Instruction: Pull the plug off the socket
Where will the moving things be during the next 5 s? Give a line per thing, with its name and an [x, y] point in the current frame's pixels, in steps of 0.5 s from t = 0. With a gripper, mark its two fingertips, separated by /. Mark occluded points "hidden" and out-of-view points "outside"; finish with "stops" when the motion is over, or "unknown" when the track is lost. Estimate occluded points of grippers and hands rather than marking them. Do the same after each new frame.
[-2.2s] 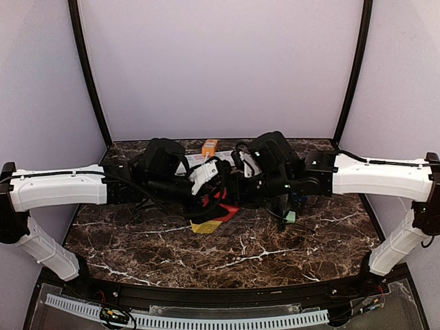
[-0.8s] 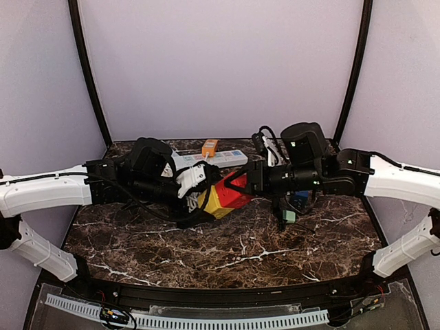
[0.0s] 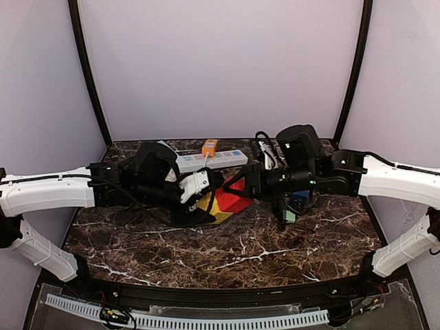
red cube plug: [233, 197] [234, 200] [235, 204] stops
robot's left gripper: [211, 201]/[215, 220] [211, 203]/[215, 222] [213, 209]/[216, 227] [213, 209]/[216, 228] [213, 211]/[216, 229] [213, 211]/[216, 229] [213, 208]/[216, 226] stops
robot's right gripper: [227, 187]/[241, 192] [227, 190]/[240, 195] [226, 195]/[242, 198] [226, 195]/[242, 199] [228, 197]/[241, 202] [227, 198]/[242, 203] [226, 196]/[243, 199] [233, 195]/[246, 201] [230, 197]/[245, 201] [227, 196]/[244, 199] [232, 194]/[247, 199]

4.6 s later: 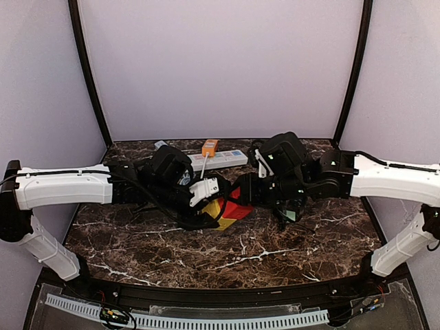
red cube plug: [235, 204] [238, 204] [240, 204] [241, 204] [242, 202] [242, 200] [243, 198] stops
robot's right gripper: [227, 195]/[244, 199] [231, 195]/[246, 200] [232, 195]/[247, 200] [233, 195]/[249, 200] [236, 195]/[251, 199] [237, 192]/[251, 197] [236, 190]/[251, 195] [237, 188]/[252, 192] [236, 186]/[250, 189] [236, 192]/[249, 193] [236, 192]/[250, 193]

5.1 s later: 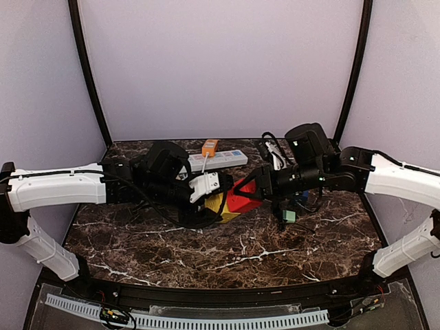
yellow cube socket: [222, 207] [216, 212] [212, 206] [211, 203] [211, 202] [212, 200] [214, 190] [239, 211] [259, 220] [266, 220] [268, 222]
red cube plug: [244, 195] [255, 186] [279, 184] [292, 185] [291, 192] [291, 197] [288, 200] stops
robot's left gripper: [217, 199]/[220, 218] [212, 205]/[214, 224] [207, 200]/[210, 216] [204, 198]/[209, 212] [205, 197]/[210, 210] [205, 196]/[210, 210] [206, 186]/[213, 198] [230, 210]/[241, 218] [250, 214]/[262, 221] [263, 217]/[276, 224] [260, 212]/[281, 223]
robot's right gripper: [237, 190]/[251, 193] [249, 181]/[260, 186] [266, 181]/[282, 184] [289, 183]/[304, 187] [280, 190]/[294, 193] [286, 190]/[300, 193] [282, 183]/[305, 189] [290, 167]/[309, 175] [291, 168]/[308, 175] [291, 173]/[308, 180] [291, 177]/[308, 184]

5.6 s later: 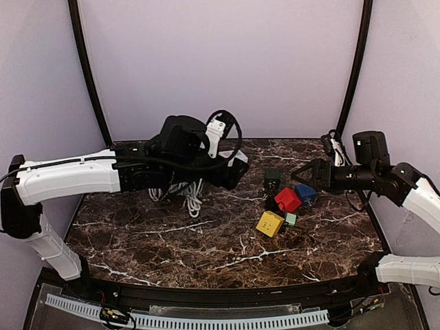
white power strip: [210, 161] [210, 161] [210, 161] [210, 161] [210, 162] [215, 174] [220, 186] [223, 191] stops
orange power strip: hidden [210, 147] [210, 147] [210, 147] [210, 149] [213, 160] [216, 171] [219, 176] stops
light blue power strip: hidden [168, 151] [168, 151] [168, 151] [169, 152] [177, 165] [184, 176] [187, 182] stops
pink round socket: hidden [158, 164] [158, 164] [158, 164] [159, 165] [166, 180] [173, 194] [176, 200] stops
beige cube socket with white cord: hidden [168, 179] [168, 179] [168, 179] [169, 181] [178, 200] [187, 219] [192, 227] stops
robot's left gripper: [218, 153]/[247, 167] [155, 153]/[179, 163] [140, 158]/[162, 164] [138, 153]/[159, 158] [137, 152]/[158, 157] [138, 155]/[159, 160] [145, 161]/[165, 167] [159, 187]/[175, 192] [158, 224]/[173, 226] [163, 226]/[175, 227] [167, 232]/[180, 232]
robot's right gripper: [293, 176]/[310, 182] [265, 196]/[282, 197] [208, 203]/[228, 199] [189, 211]/[207, 207] [192, 210]/[194, 210] [207, 230]/[209, 229] [229, 259]/[231, 257] [220, 240]/[243, 229] [189, 226]/[210, 217] [187, 220]/[199, 215] [190, 222]/[197, 219]

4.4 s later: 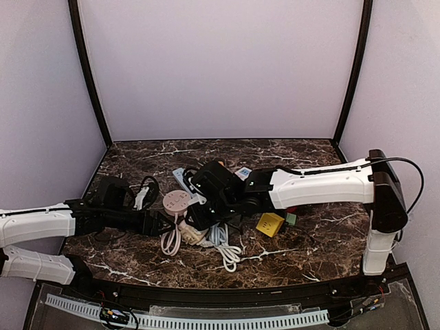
robot's left gripper: [163, 226]/[175, 227] [166, 230]/[179, 230] [174, 240]/[188, 239] [179, 240]/[189, 238] [177, 232]/[186, 231] [180, 234]/[185, 233] [183, 235]/[184, 235] [182, 236]/[183, 236] [174, 229]/[186, 229] [175, 225]/[189, 223] [186, 229]/[200, 227]
robot's right gripper: [188, 220]/[200, 215] [189, 222]/[198, 218] [192, 221]/[195, 219] [194, 221]/[197, 220] [194, 221]/[198, 220] [195, 222]/[199, 221] [197, 222]/[200, 221] [200, 224]/[203, 223] stops

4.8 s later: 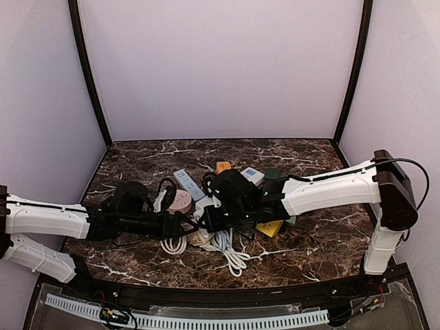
orange power strip: [225, 177] [226, 177] [226, 177] [227, 177] [228, 177] [229, 177] [230, 177] [231, 176] [230, 176] [233, 176] [239, 177]
beige cube socket with white cord: [199, 232] [201, 232] [202, 232] [204, 232] [207, 232] [208, 232] stops
robot's left gripper: [184, 231]/[198, 228] [187, 230]/[201, 227] [188, 232]/[202, 230] [192, 232]/[202, 231] [193, 232]/[204, 231] [193, 231]/[203, 231] [194, 231]/[204, 231] stops
robot's right gripper: [201, 223]/[204, 222] [202, 222]/[205, 222] [203, 223]/[206, 222] [204, 223]/[207, 222] [207, 223]/[210, 223] [206, 224]/[209, 223] [208, 224]/[211, 223] [209, 224]/[212, 223] stops

